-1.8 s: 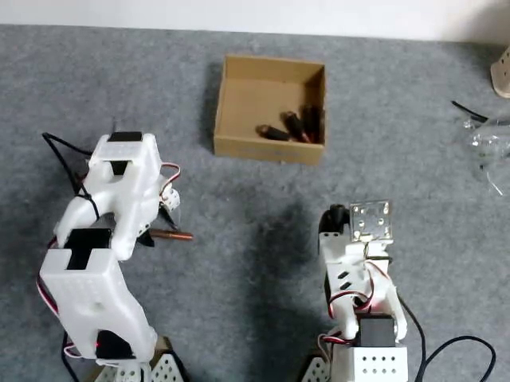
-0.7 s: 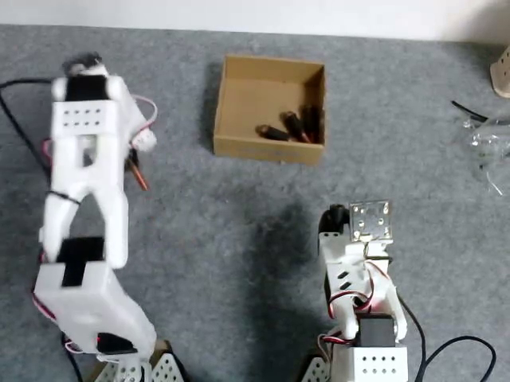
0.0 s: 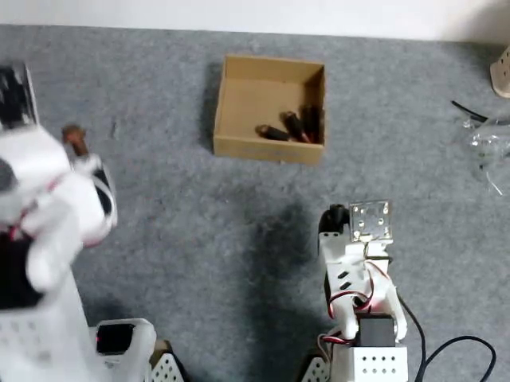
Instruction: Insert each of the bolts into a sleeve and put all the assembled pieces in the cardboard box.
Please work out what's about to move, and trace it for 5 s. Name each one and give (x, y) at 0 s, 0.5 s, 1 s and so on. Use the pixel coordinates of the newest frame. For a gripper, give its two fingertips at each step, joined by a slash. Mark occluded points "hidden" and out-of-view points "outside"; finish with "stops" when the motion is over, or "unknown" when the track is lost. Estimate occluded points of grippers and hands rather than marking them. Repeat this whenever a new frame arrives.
copper bolt: (82, 152) (110, 209) (146, 196) (182, 182) (204, 174) (212, 178) (226, 185) (228, 189) (230, 193) (231, 196) (234, 202)
black sleeve: (337, 217) (337, 217) (310, 221) (283, 225) (259, 228) (247, 227) (247, 225) (248, 225) stops
left gripper: (77, 161)/(90, 156) (105, 215)/(120, 212) (141, 200)/(155, 196) (178, 184)/(191, 180) (199, 175)/(213, 171) (208, 179)/(222, 175) (221, 186)/(234, 183) (224, 190)/(237, 188) (227, 193)/(239, 194) (228, 198)/(241, 198) (232, 204)/(244, 203)
right gripper: (328, 212)/(346, 210) (328, 212)/(346, 210) (300, 217)/(316, 212) (272, 222)/(287, 214) (247, 224)/(262, 215) (235, 222)/(250, 212) (235, 220)/(250, 210) (236, 220)/(251, 210) (237, 220)/(252, 210) (237, 219)/(255, 209) (241, 220)/(260, 211)

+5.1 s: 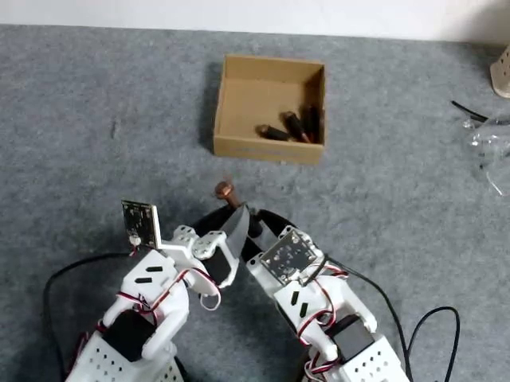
copper bolt: (234, 203) (250, 215) (261, 213) (277, 204) (316, 184) (321, 165) (310, 133) (297, 115) (288, 119) (283, 122) (284, 123)
black sleeve: (252, 224) (255, 220) (260, 213) (276, 204) (315, 186) (321, 167) (310, 133) (297, 112) (286, 117) (280, 120) (280, 120)
left gripper: (233, 205)/(245, 205) (222, 204)/(262, 207) (183, 189)/(230, 179) (169, 173)/(182, 169) (166, 179)/(171, 180) (163, 181)/(167, 182) (158, 181)/(162, 181) stops
right gripper: (241, 220)/(261, 211) (243, 217)/(262, 207) (248, 210)/(267, 199) (265, 198)/(284, 190) (306, 178)/(328, 175) (311, 161)/(334, 159) (301, 132)/(321, 130) (288, 114)/(307, 111) (278, 120)/(296, 116) (274, 117)/(300, 113) (280, 99)/(324, 99)

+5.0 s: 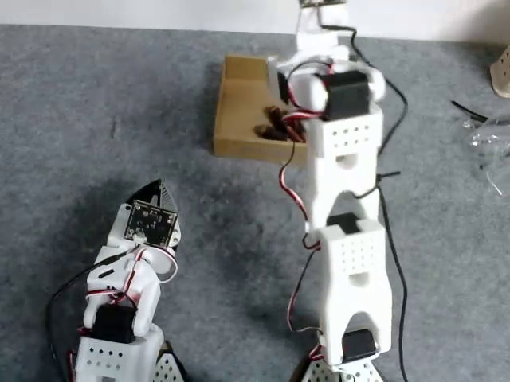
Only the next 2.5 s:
left gripper: (158, 181)/(162, 181) (158, 181)/(162, 181) (158, 181)/(162, 181) (158, 181)/(162, 181) (151, 206)/(156, 206) (139, 248)/(144, 249)
right gripper: (280, 99)/(324, 99) (297, 119)/(359, 119) (317, 185)/(379, 189) (328, 212)/(367, 214) (333, 238)/(361, 240) (333, 265)/(360, 267)

